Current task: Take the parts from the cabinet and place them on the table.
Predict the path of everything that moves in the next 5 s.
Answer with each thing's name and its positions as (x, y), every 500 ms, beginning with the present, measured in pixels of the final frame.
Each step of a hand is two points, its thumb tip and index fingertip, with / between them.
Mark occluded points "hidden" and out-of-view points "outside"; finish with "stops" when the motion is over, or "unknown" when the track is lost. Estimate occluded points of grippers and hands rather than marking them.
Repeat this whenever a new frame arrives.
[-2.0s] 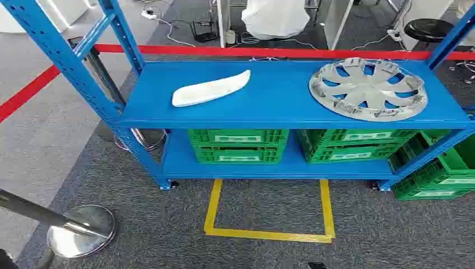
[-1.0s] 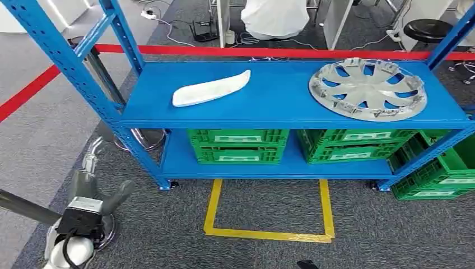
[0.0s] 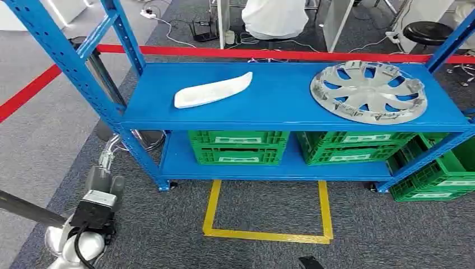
white curved plastic cover: (214, 91) (201, 94) (226, 103) (215, 126) (240, 155) (216, 183) (229, 191) stops
left robot hand: (120, 177)/(119, 135) (114, 175)/(112, 135) (114, 171)/(114, 132) (115, 173)/(114, 133) (119, 173)/(118, 135) (131, 172)/(117, 134) (192, 188)/(178, 139) (199, 195)/(194, 146) (205, 202)/(210, 152) (210, 207)/(218, 156) (215, 210)/(215, 155)

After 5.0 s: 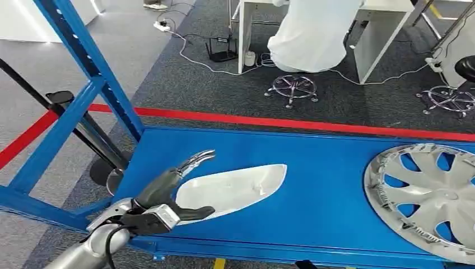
white curved plastic cover: (229, 193) (211, 181) (218, 168) (212, 159) (212, 157) (214, 156) (217, 155) (212, 148) stops
left robot hand: (215, 210)/(215, 155) (198, 202)/(216, 155) (193, 198)/(215, 152) (201, 187)/(196, 144) (201, 185)/(184, 142) (202, 182)/(188, 144) (212, 181)/(206, 146) (213, 172)/(217, 160) stops

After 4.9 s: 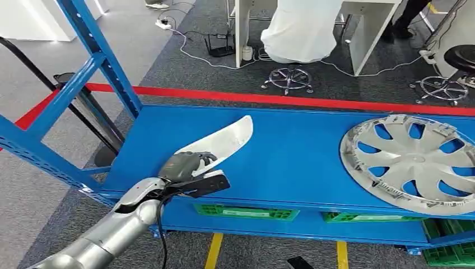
white curved plastic cover: (212, 149) (212, 149) (215, 148) (234, 171) (237, 162) stops
left robot hand: (212, 171)/(217, 159) (212, 171)/(217, 159) (205, 159)/(204, 141) (196, 152)/(191, 124) (194, 152)/(189, 123) (195, 154)/(187, 120) (201, 160)/(186, 117) (209, 166)/(189, 117) (207, 170)/(196, 124) (203, 180)/(203, 137) (205, 186)/(213, 146)

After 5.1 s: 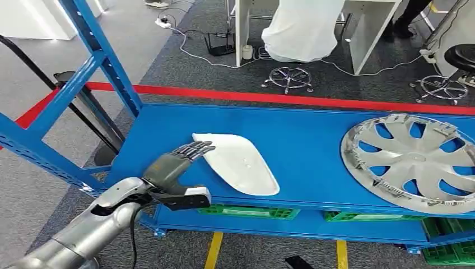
white curved plastic cover: (237, 163) (237, 163) (234, 165) (233, 163) (228, 157) (217, 149) (211, 142) (201, 124) (198, 117) (199, 118) (194, 126)
left robot hand: (206, 187)/(215, 148) (209, 188)/(222, 149) (217, 184)/(227, 148) (219, 179)/(228, 152) (217, 170)/(224, 161) (218, 162)/(222, 158) (214, 153)/(218, 148) (205, 135)/(208, 128) (203, 128)/(206, 121) (203, 130)/(205, 123) (199, 139)/(201, 131)

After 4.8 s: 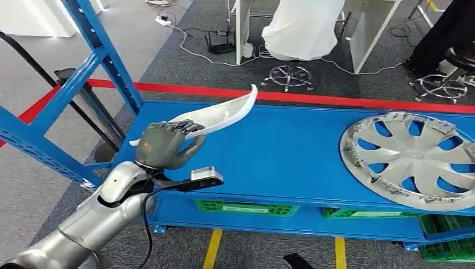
white curved plastic cover: (198, 123) (189, 132) (175, 136) (168, 139) (163, 139) (159, 137) (158, 136) (157, 136) (157, 135) (140, 125) (128, 120)
left robot hand: (203, 134)/(205, 127) (193, 145)/(194, 138) (181, 149)/(180, 141) (174, 152)/(173, 144) (170, 150)/(168, 143) (166, 148)/(164, 140) (164, 147)/(163, 139) (164, 147)/(162, 138) (164, 146)/(160, 137) (144, 136)/(130, 129) (134, 132)/(115, 126)

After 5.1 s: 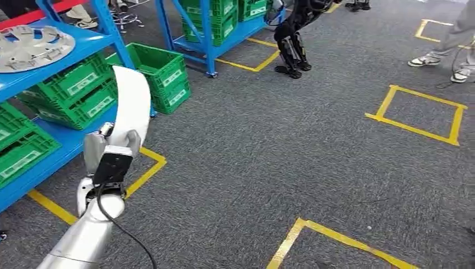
left robot hand: (133, 132)/(113, 126) (132, 133)/(111, 127) (131, 135)/(110, 129) (127, 136)/(106, 130) (124, 137)/(103, 131) (124, 139)/(103, 132) (122, 138)/(102, 132) (123, 139)/(103, 133) (125, 138)/(105, 132) (128, 139)/(108, 132) (131, 140)/(112, 132)

